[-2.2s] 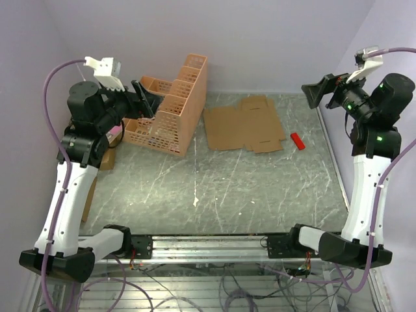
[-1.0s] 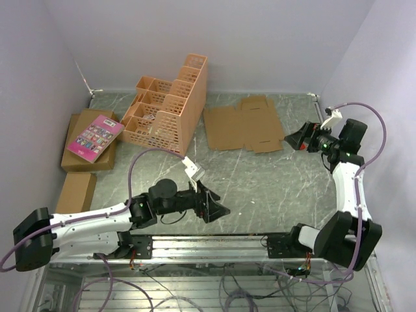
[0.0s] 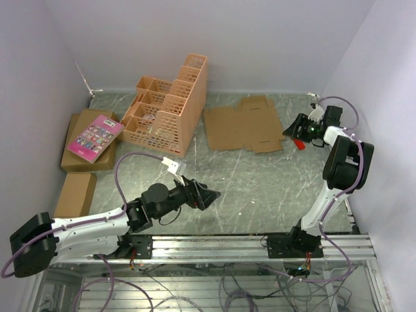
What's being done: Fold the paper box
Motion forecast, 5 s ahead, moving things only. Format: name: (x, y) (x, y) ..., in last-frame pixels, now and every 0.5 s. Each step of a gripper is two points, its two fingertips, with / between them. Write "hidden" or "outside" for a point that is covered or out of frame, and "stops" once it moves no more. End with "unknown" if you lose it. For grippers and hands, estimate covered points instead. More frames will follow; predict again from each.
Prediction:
flat brown cardboard box blank: (244, 126) (244, 126) (247, 125) (265, 117) (283, 118) (270, 130) (249, 134) (244, 137) (238, 146) (232, 156) (228, 163)
robot's left gripper: (207, 185)/(219, 191) (202, 184)/(215, 190) (202, 184)/(214, 190) (198, 181)/(210, 187) (194, 177)/(204, 182) (191, 176)/(200, 182) (187, 177)/(197, 183) (192, 184)/(200, 181) (194, 175)/(202, 172) (206, 167)/(212, 167) (218, 169)/(224, 170)
robot's right gripper: (283, 133)/(291, 137) (279, 140)/(283, 141) (283, 141)/(284, 141) (292, 129)/(292, 129) (294, 124)/(295, 123) (279, 130)/(280, 130) (266, 132)/(266, 132) (263, 134)/(263, 134) (262, 154)/(263, 153) (265, 169)/(267, 169) (270, 164)/(281, 168)

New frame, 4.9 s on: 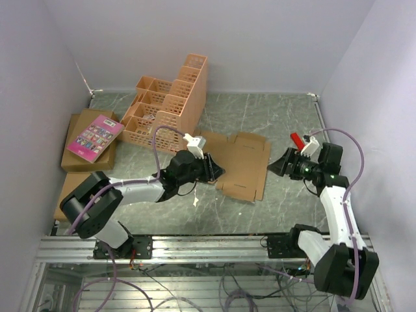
flat brown cardboard box blank: (228, 163) (228, 163) (228, 163) (231, 158) (243, 142) (254, 127) (253, 128) (246, 128) (239, 129) (230, 136) (229, 133)
robot's left gripper: (219, 169)/(224, 170) (204, 165)/(211, 167) (196, 178)/(202, 179) (188, 179)/(196, 180) (182, 173)/(196, 176) (182, 159)/(197, 164) (177, 160)/(188, 168) (174, 165)/(183, 175) (178, 158)/(189, 168) (168, 134)/(179, 146) (178, 141)/(181, 146)
robot's right gripper: (268, 167)/(280, 169) (267, 165)/(273, 169) (262, 169)/(264, 171) (264, 167)/(264, 168) (276, 148)/(277, 148) (289, 131)/(289, 131) (290, 133)/(291, 132) (286, 133)/(287, 133) (284, 132)/(284, 131) stops

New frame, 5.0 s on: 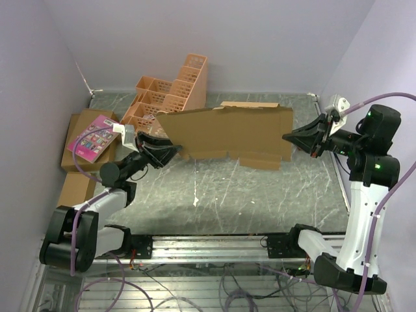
flat brown cardboard box blank: (229, 133) (228, 137) (227, 141) (226, 145) (214, 146) (216, 150) (220, 153) (221, 157) (223, 161) (226, 164) (226, 165)
robot's left gripper: (178, 141)/(181, 146) (180, 142)/(180, 142) (179, 138)/(179, 138) (188, 138)/(188, 138) (183, 146)/(183, 146) (186, 147)/(186, 147) (188, 145)/(188, 145) (186, 152)/(186, 152) (189, 152)/(189, 152) stops
robot's right gripper: (283, 135)/(283, 134) (283, 134)/(283, 133) (279, 145)/(280, 143) (276, 157)/(289, 139) (281, 134)/(290, 120) (260, 147)/(267, 123) (264, 144)/(274, 120) (278, 135)/(289, 120) (255, 127)/(256, 122) (249, 144)/(249, 139) (248, 153)/(248, 145)

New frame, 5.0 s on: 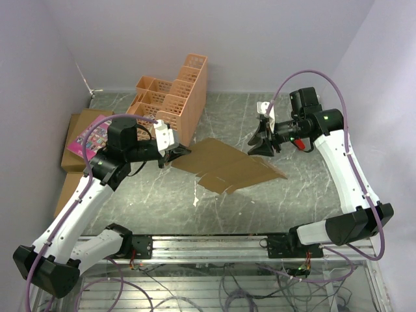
flat brown cardboard box blank: (226, 165) (226, 165) (227, 166) (224, 167) (225, 169) (227, 167) (227, 166) (228, 165) (227, 162) (225, 157) (220, 146)
robot's left gripper: (191, 151)/(191, 151) (191, 151)/(191, 151) (191, 152)/(191, 152) (191, 153)/(191, 153) (191, 153)/(191, 153) (180, 143)/(185, 161) (177, 149)/(181, 159) (181, 151)/(183, 160) (183, 158)/(183, 158) (182, 158)/(182, 158) (177, 152)/(177, 152)
robot's right gripper: (248, 153)/(248, 145) (250, 153)/(250, 144) (250, 155)/(249, 147) (245, 160)/(245, 154) (244, 157)/(244, 156) (246, 157)/(246, 156) (249, 157)/(249, 156) (250, 157)/(249, 156) (250, 154)/(249, 153) (250, 157)/(250, 143) (295, 127)/(308, 112)

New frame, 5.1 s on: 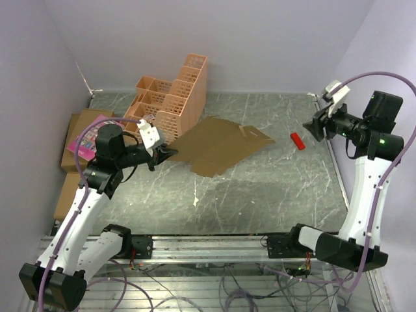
flat brown cardboard box blank: (218, 144) (222, 142) (223, 143) (223, 143) (222, 142) (223, 143) (223, 144) (222, 143) (223, 139) (224, 132) (214, 92)
robot's left gripper: (177, 151)/(177, 151) (177, 149)/(177, 149) (178, 149)/(178, 149) (178, 149)/(178, 149) (179, 151)/(179, 151) (179, 152)/(179, 152) (179, 152)/(179, 152) (179, 152)/(179, 152) (179, 147)/(179, 147) (178, 136)/(178, 136) (165, 102)/(165, 102)
robot's right gripper: (304, 123)/(314, 114) (291, 140)/(293, 137) (285, 141)/(287, 138) (280, 147)/(282, 142) (279, 146)/(281, 140) (283, 140)/(286, 132) (281, 146)/(284, 136) (279, 147)/(281, 137) (279, 145)/(281, 135) (288, 133)/(294, 119) (326, 86)/(341, 74)

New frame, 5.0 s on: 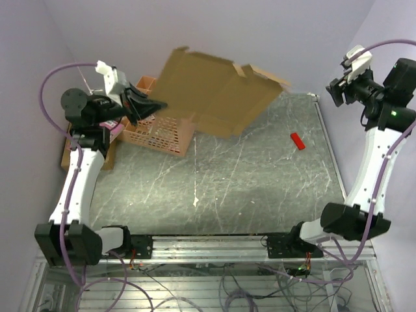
flat brown cardboard box blank: (214, 92) (209, 74) (211, 75) (212, 77) (213, 78) (213, 78) (212, 78) (212, 77) (212, 76) (211, 65) (209, 39)
robot's left gripper: (166, 105)/(166, 105) (160, 89)/(160, 89) (159, 91)/(159, 91) (161, 94)/(161, 94) (161, 95)/(161, 95) (161, 94)/(161, 94) (161, 94)/(161, 94) (161, 94)/(161, 94) (161, 94)/(161, 94) (162, 92)/(162, 92) (163, 79)/(163, 79)
robot's right gripper: (326, 87)/(342, 74) (314, 63)/(316, 60) (305, 66)/(304, 61) (299, 58)/(296, 57) (296, 62)/(292, 59) (293, 69)/(290, 67) (288, 70)/(287, 68) (286, 70)/(286, 69) (286, 75)/(285, 70) (297, 94)/(311, 75) (283, 136)/(295, 109)

